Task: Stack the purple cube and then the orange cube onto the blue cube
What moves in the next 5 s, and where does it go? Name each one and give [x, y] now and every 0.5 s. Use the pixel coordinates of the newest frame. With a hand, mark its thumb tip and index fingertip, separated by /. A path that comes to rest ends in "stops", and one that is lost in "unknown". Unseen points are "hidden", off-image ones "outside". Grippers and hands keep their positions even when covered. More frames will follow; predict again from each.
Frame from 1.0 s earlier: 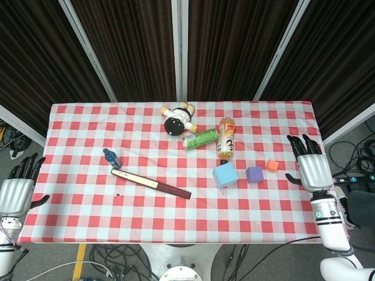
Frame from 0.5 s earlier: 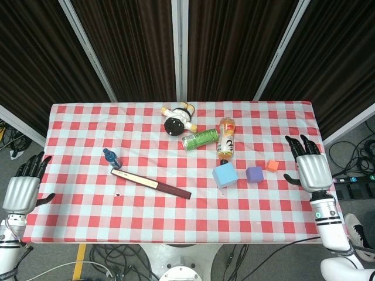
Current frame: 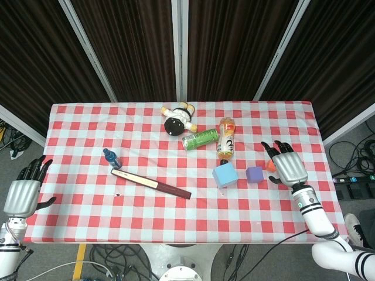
purple cube: [254, 174] [254, 174] [254, 174] [254, 172] [242, 163] [233, 170] [231, 171] stops
left robot hand: [56, 198]/[52, 160] [55, 198]/[52, 160] [55, 197]/[51, 160] [54, 197]/[50, 159] [54, 195]/[49, 156] [55, 193]/[48, 155] [54, 192]/[47, 154] [54, 192]/[47, 154] [53, 192]/[46, 153] [54, 191]/[47, 153] [56, 193]/[50, 155]
right robot hand: [270, 177]/[261, 142] [260, 181]/[248, 149] [255, 181]/[243, 151] [253, 179]/[241, 149] [243, 171]/[227, 140] [234, 177]/[216, 148] [233, 177]/[213, 149] [232, 178]/[210, 151] [234, 179]/[212, 150] [244, 175]/[226, 143] [266, 172]/[264, 142]

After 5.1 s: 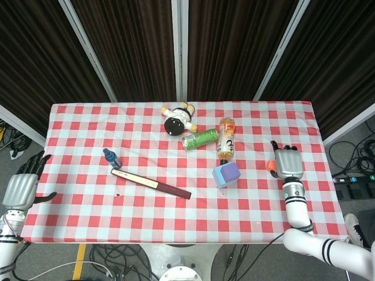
orange cube: [272, 166] [272, 166] [272, 166] [272, 166] [272, 165] [269, 159] [259, 147] [238, 159] [234, 168] stops
left robot hand: [56, 193]/[50, 155] [55, 192]/[48, 154] [55, 192]/[49, 154] [55, 193]/[50, 155] [56, 193]/[51, 155] [56, 192]/[50, 154] [56, 190]/[49, 151] [53, 189]/[45, 150] [52, 188]/[43, 150] stops
right robot hand: [271, 171]/[272, 142] [272, 173]/[274, 144] [269, 171]/[272, 143] [269, 171]/[271, 144] [267, 169]/[269, 144] [265, 163]/[265, 138] [257, 152]/[250, 125] [238, 164]/[221, 141] [234, 173]/[215, 151] [234, 175]/[216, 153] [236, 178]/[213, 151]

